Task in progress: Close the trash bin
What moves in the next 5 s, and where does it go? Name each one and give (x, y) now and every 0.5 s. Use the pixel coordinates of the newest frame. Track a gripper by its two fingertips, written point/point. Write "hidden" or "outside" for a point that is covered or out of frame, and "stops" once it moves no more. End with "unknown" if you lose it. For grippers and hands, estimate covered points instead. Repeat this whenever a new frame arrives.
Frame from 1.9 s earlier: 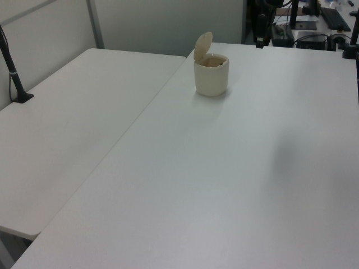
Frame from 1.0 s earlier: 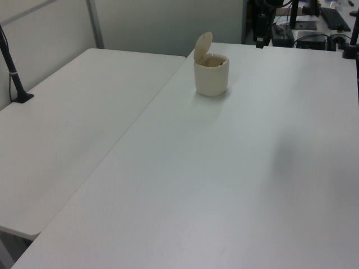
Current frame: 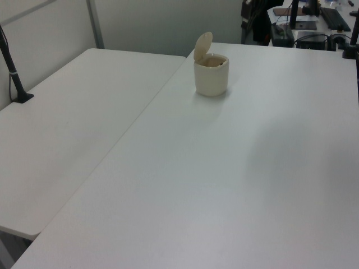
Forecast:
cream trash bin lid: (203, 47) (203, 47) (203, 47) (203, 47) (203, 47) (203, 47) (204, 47) (207, 50) (209, 57) (210, 60) (210, 61)
gripper: (246, 26)/(243, 27) (230, 16)/(230, 16) (214, 7)/(213, 7) (203, 15)/(202, 15) (197, 29)/(197, 29) (197, 33)/(197, 33) (199, 36)/(199, 35) (207, 43)/(207, 43) (208, 59)/(208, 59) (209, 65)/(208, 64) (209, 65)/(209, 65)

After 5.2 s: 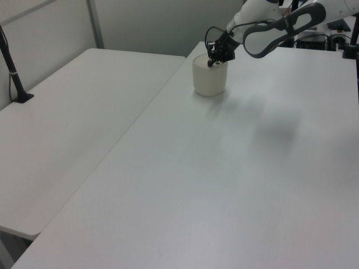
gripper: (209, 65)/(209, 65) (211, 64)/(211, 64) (213, 63)/(213, 63) (213, 63)/(213, 63) (218, 58)/(218, 58) (221, 58)/(220, 58) (219, 58)/(219, 58) (223, 42)/(222, 42) (252, 36)/(235, 33) (274, 37)/(254, 42) (269, 34)/(261, 44)

